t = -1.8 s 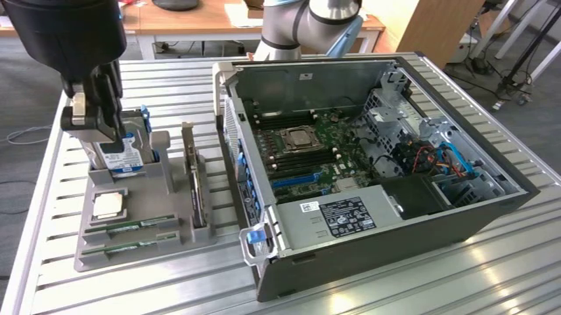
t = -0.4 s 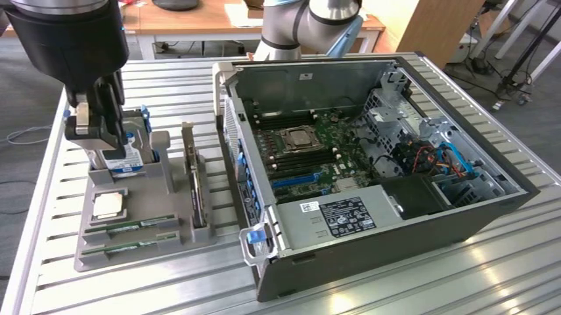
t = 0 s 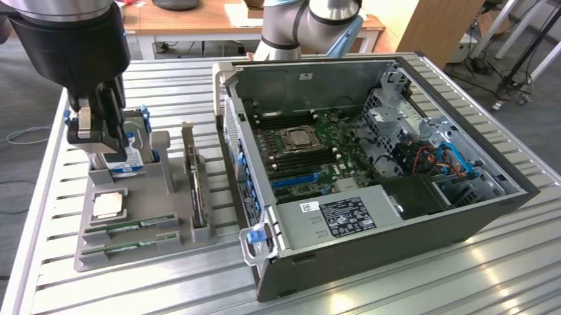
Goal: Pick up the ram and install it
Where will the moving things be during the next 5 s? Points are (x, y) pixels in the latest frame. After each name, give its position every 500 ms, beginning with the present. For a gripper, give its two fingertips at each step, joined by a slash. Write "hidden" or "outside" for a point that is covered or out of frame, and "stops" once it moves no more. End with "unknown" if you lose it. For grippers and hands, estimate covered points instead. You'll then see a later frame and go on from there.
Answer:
gripper: (119, 147)/(117, 159) (120, 149)/(118, 161) (120, 149)/(118, 161) (122, 153)/(120, 165) (124, 157)/(122, 169) (124, 160)/(123, 172) (125, 161)/(123, 173) (124, 164)/(122, 177) (124, 167)/(122, 180) (124, 169)/(122, 182) (125, 172)/(123, 185)

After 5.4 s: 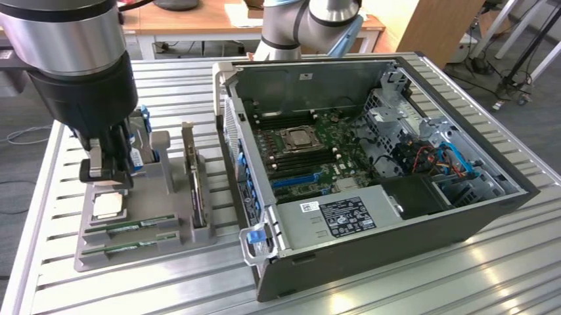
gripper: (126, 174)/(124, 187) (127, 177)/(125, 189) (128, 179)/(126, 192) (128, 180)/(126, 193) (128, 184)/(126, 197) (128, 187)/(126, 200) (128, 187)/(126, 200) (129, 191)/(128, 204) (131, 195)/(130, 208) stops

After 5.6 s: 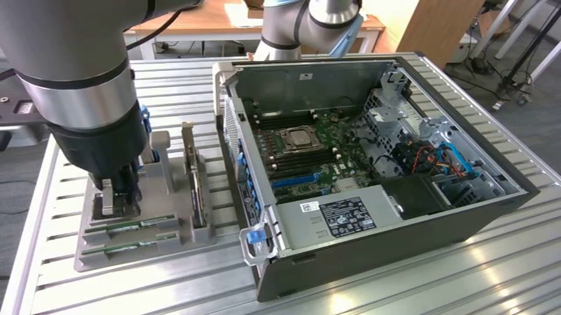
gripper: (133, 202)/(131, 215) (134, 206)/(133, 219) (136, 208)/(134, 221) (136, 210)/(134, 223) (136, 211)/(135, 224) (137, 215)/(136, 228) (139, 220)/(138, 233) (139, 221)/(138, 233) (140, 222)/(139, 235) stops

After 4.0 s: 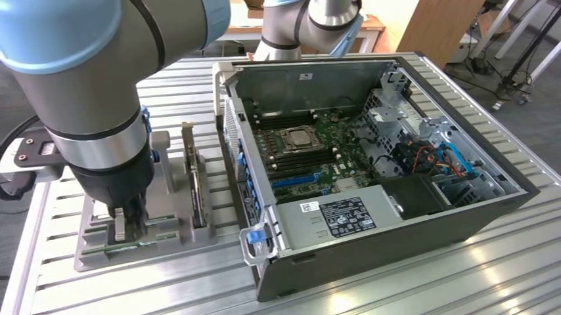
gripper: (140, 222)/(139, 235) (141, 224)/(140, 237) (141, 225)/(140, 238) (141, 226)/(140, 238) (141, 228)/(141, 240) (142, 230)/(142, 242) (143, 231)/(143, 244) stops

